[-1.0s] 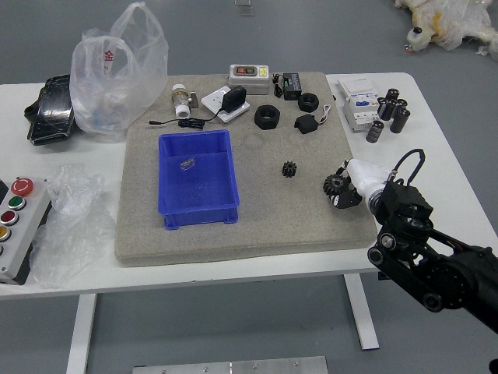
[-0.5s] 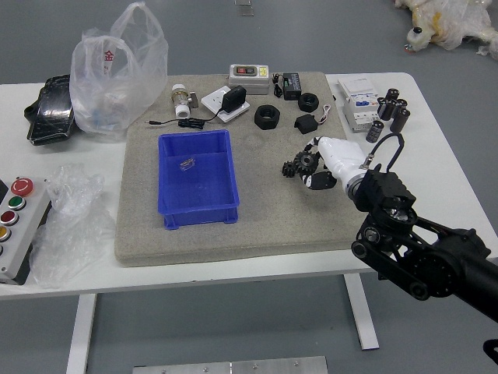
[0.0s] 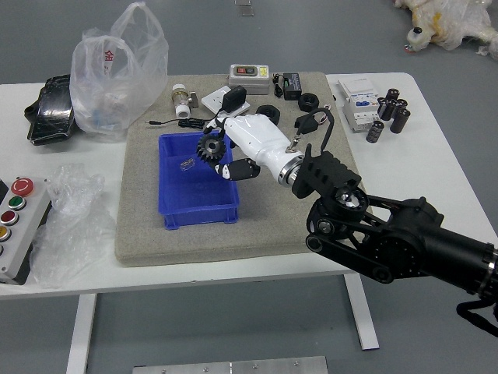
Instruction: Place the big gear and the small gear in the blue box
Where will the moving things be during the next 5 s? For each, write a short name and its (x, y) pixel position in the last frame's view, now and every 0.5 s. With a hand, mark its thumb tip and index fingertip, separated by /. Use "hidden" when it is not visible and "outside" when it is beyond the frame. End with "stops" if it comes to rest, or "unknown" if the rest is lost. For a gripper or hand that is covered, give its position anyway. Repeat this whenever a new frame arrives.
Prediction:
big black gear: (211, 148) (202, 168) (173, 204) stops
small black gear: hidden hidden hidden (289, 169) (291, 171) (294, 175) (258, 160) (214, 178) (218, 188) (220, 192) (220, 192)
white and black robot hand: (216, 167)/(206, 131) (210, 185)/(195, 152) (226, 166)/(215, 119) (263, 169)/(258, 130) (279, 179)/(275, 152) (286, 180)/(287, 171) (252, 164)/(251, 153) (209, 186)/(202, 171) (219, 173)/(210, 142) (262, 152)/(256, 116) (320, 146)/(310, 117)

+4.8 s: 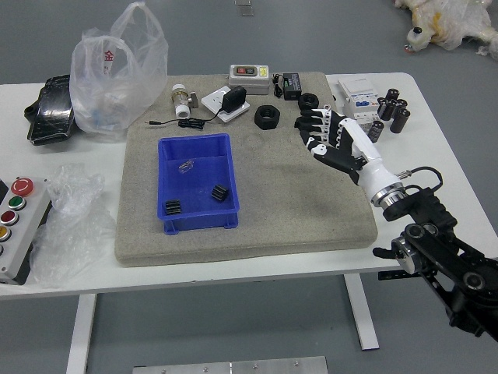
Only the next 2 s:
white and black robot hand: (308, 143)/(300, 112) (339, 150)/(324, 123) (359, 152)/(339, 129) (365, 148)/(344, 125) (369, 144)/(348, 121)

